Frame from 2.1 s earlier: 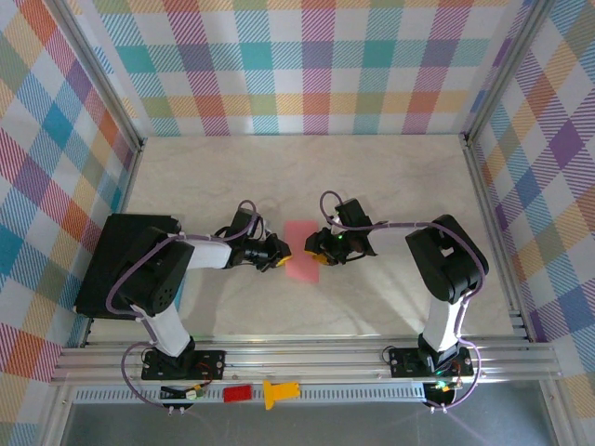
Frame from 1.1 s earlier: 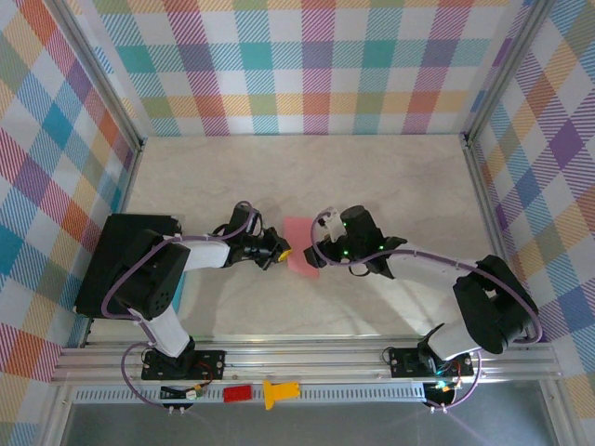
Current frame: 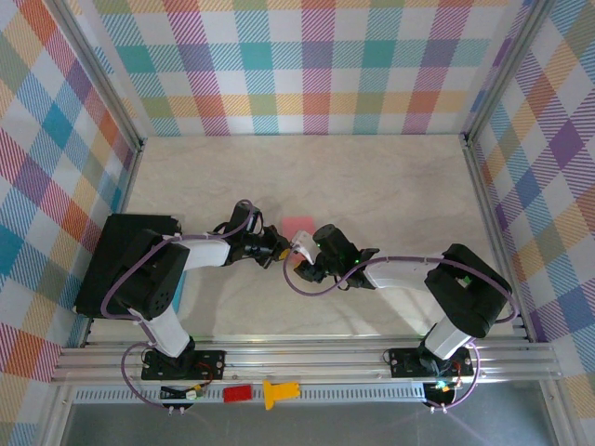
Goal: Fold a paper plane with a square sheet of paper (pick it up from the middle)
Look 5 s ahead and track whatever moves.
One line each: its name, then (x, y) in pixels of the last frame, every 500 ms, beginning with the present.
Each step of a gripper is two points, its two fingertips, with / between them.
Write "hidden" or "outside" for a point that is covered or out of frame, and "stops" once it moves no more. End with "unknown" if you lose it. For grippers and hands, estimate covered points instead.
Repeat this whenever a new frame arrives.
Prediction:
robot's left gripper: (292, 249)/(292, 249) (292, 249)/(292, 249) (292, 249)/(292, 249) (289, 251)/(291, 249) (277, 236)/(282, 230) (295, 247)/(296, 246) stops
robot's right gripper: (297, 266)/(303, 257) (295, 263)/(303, 252) (297, 265)/(302, 257) (298, 266)/(299, 265) (297, 280)/(297, 280) (296, 277)/(296, 277) (303, 275)/(303, 275) (307, 272)/(307, 272) stops

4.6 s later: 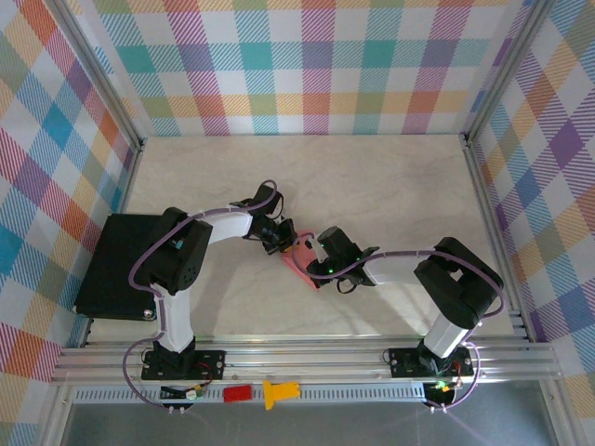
robot's left gripper: (297, 247)/(298, 247) (297, 247)/(298, 246) (289, 242)/(291, 240) (299, 255)/(300, 255) (297, 262)/(297, 262) stops
robot's right gripper: (310, 271)/(310, 271) (310, 271)/(310, 271) (309, 269)/(309, 269) (309, 269)/(309, 269) (309, 268)/(309, 268) (308, 269)/(309, 268) (304, 263)/(313, 260) (302, 274)/(303, 274) (300, 275)/(301, 274) (302, 275)/(303, 275) (314, 287)/(315, 287)

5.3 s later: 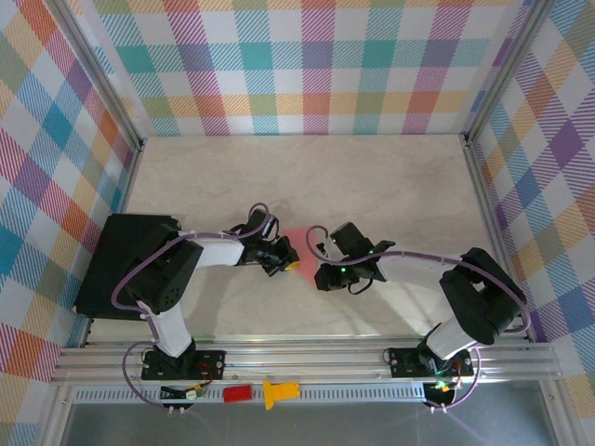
robot's left gripper: (298, 263)/(298, 263) (298, 263)/(298, 263) (299, 253)/(299, 253) (305, 269)/(305, 269) (296, 263)/(297, 263) (274, 247)/(276, 245) (275, 252)/(283, 246) (278, 257)/(288, 248) (285, 260)/(292, 253) (292, 259)/(299, 254) (295, 260)/(300, 257)
robot's right gripper: (316, 286)/(317, 285) (310, 278)/(310, 278) (310, 278)/(310, 278) (310, 279)/(310, 279) (311, 279)/(311, 279) (310, 278)/(310, 278) (300, 264)/(307, 264) (302, 267)/(309, 269) (303, 267)/(310, 269) (308, 267)/(312, 268) (309, 267)/(313, 268)

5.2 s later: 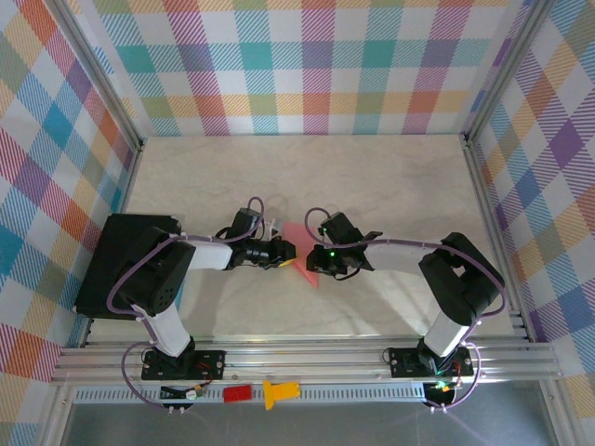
pink paper sheet: (301, 248) (296, 246) (290, 239) stops
robot's left gripper: (296, 258)/(299, 256) (292, 254)/(292, 254) (290, 244)/(291, 243) (294, 241)/(295, 240) (294, 242)/(295, 241) (291, 238)/(296, 235) (290, 239)/(291, 238) stops
robot's right gripper: (309, 267)/(313, 268) (309, 247)/(336, 243) (309, 258)/(327, 246) (302, 265)/(311, 257) (299, 259)/(306, 254) (300, 258)/(304, 254) (299, 261)/(306, 255) (295, 263)/(308, 257) (295, 260)/(305, 255) stops

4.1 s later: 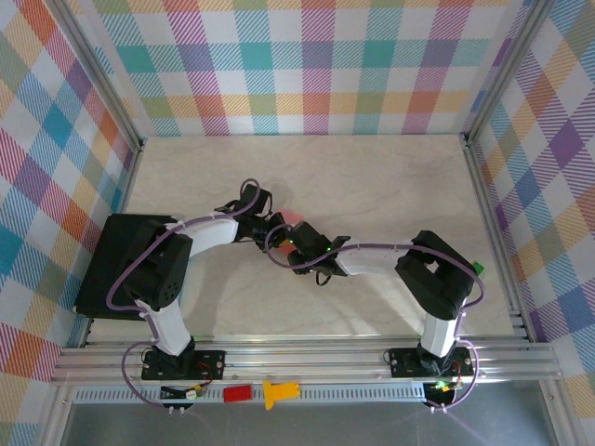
robot's left gripper: (291, 239)/(291, 238) (291, 239)/(292, 238) (291, 239)/(292, 238) (291, 239)/(292, 238) (290, 239)/(292, 238) (278, 230)/(283, 225) (273, 238)/(278, 232) (271, 245)/(276, 239) (281, 251)/(285, 245) stops

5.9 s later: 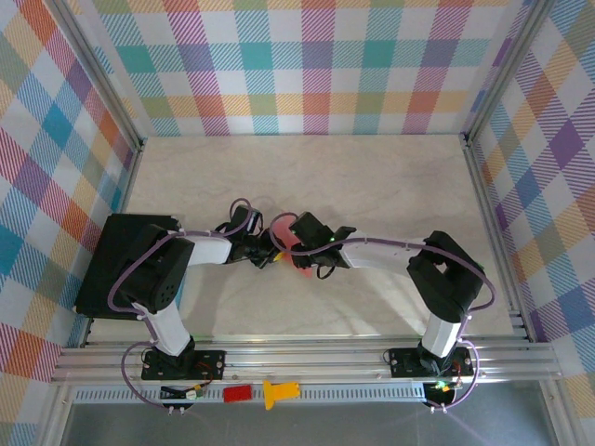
robot's left gripper: (285, 252)/(286, 251) (285, 252)/(286, 251) (285, 252)/(286, 251) (285, 252)/(286, 251) (285, 252)/(286, 251) (282, 250)/(284, 248) (271, 252)/(274, 250) (274, 248)/(276, 246) (287, 253)/(293, 247) stops
robot's right gripper: (297, 256)/(306, 254) (300, 261)/(309, 258) (302, 259)/(308, 257) (300, 259)/(306, 257) (302, 259)/(305, 258) (296, 262)/(298, 262) (293, 267)/(294, 266) (295, 266)/(296, 266) (302, 267)/(303, 267) stops

